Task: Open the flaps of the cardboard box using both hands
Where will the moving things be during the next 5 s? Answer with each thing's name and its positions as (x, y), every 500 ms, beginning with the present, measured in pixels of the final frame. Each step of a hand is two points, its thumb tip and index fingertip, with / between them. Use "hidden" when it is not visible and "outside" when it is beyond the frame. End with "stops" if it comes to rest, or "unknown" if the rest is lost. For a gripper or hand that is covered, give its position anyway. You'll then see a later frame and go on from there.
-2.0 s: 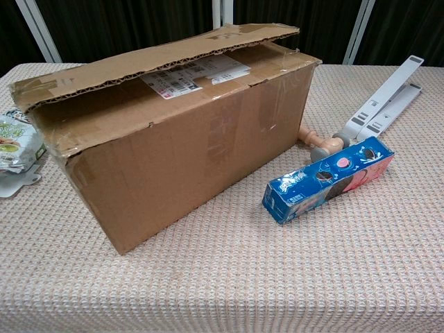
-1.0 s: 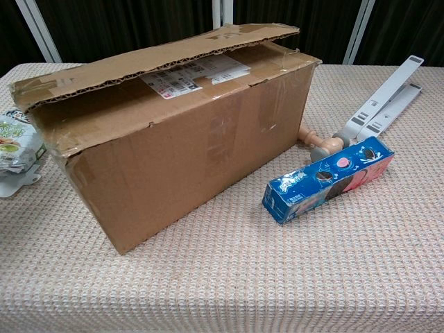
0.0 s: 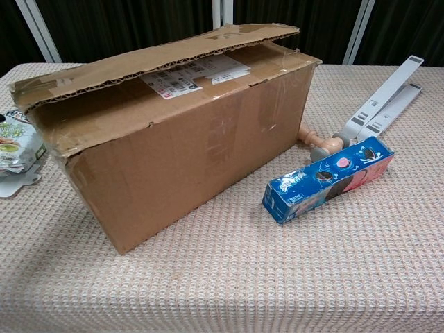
left robot hand: (0, 132)/(4, 119) (0, 124)/(21, 111) (0, 96)/(33, 82) (0, 45)/(38, 28) outside outside outside outside outside outside outside
right robot hand: outside outside outside outside outside outside outside outside outside (151, 55)/(125, 58) (158, 48)/(136, 53)

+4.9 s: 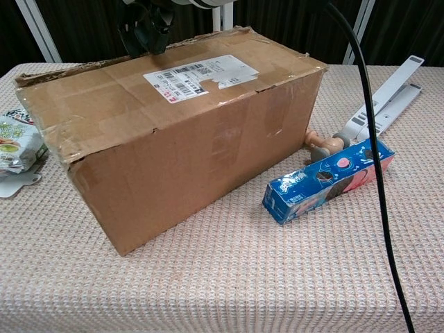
brown cardboard box: (173, 133) (173, 133) (173, 133) (173, 133) (173, 133) (173, 133) (173, 133) (173, 133) (173, 133) (177, 132) (183, 130)
right robot hand: (157, 53)/(135, 57) (160, 35)/(138, 43) (171, 0)/(153, 3) outside outside outside (284, 22)/(252, 44) (216, 50)/(206, 78) (191, 75)/(203, 109) (198, 67)/(214, 105) (203, 6)/(202, 40)

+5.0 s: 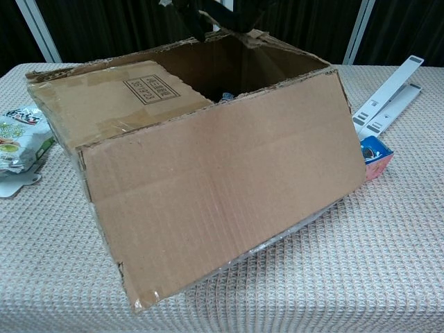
brown cardboard box: (183, 130) (183, 130) (183, 130) (183, 130) (183, 130) (183, 130) (183, 130) (183, 130) (179, 132) (172, 135) (172, 135)
left robot hand: outside outside outside outside outside (92, 36)/(122, 15) (171, 60)/(199, 46) (184, 63)/(200, 70) (184, 65)/(187, 76) (173, 21)/(169, 46) outside

